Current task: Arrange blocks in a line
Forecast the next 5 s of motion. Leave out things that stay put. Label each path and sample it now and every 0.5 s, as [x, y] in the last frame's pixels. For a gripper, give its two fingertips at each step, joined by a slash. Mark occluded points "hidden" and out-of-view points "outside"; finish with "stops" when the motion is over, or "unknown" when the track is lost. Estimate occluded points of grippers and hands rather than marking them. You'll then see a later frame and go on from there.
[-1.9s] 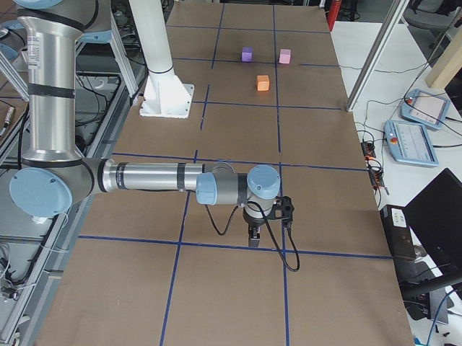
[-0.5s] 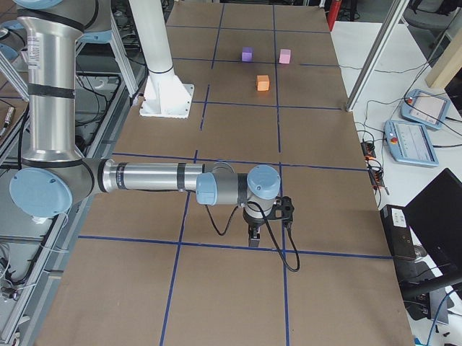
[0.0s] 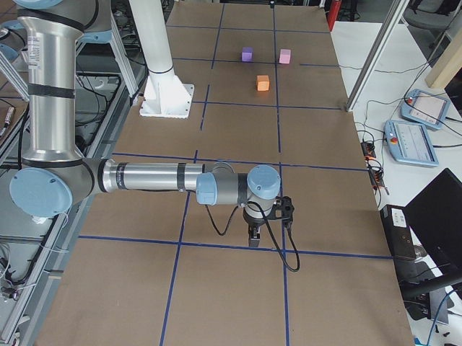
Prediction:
orange block: [263, 83] [263, 83] [263, 83] [263, 83] [263, 83] [263, 83] [263, 79] [262, 69] [262, 59] [263, 53] [267, 52]
robot's left gripper: [270, 5]/[268, 11] [261, 29]/[260, 35] [256, 51]/[257, 59] [260, 65]/[261, 74] [261, 72]/[262, 81] [259, 75]/[260, 85] [258, 79]/[259, 88] [258, 77]/[259, 83] [254, 58]/[254, 64] [263, 49]/[263, 54] [264, 49]/[265, 53]

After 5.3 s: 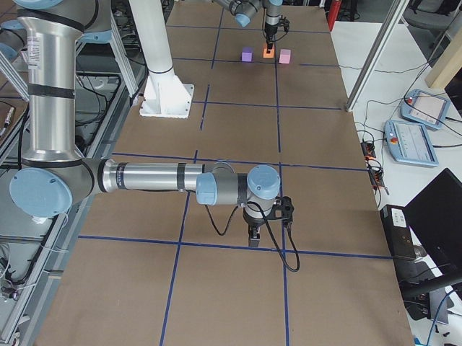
robot's left gripper: [263, 50]/[264, 55] [260, 51]/[261, 55] [261, 51]/[261, 56] [261, 51]/[261, 56] [261, 48]/[262, 56] [266, 33]/[266, 40] [278, 4]/[274, 13] outside/[267, 3] outside/[258, 3] outside/[255, 3] outside/[255, 3]

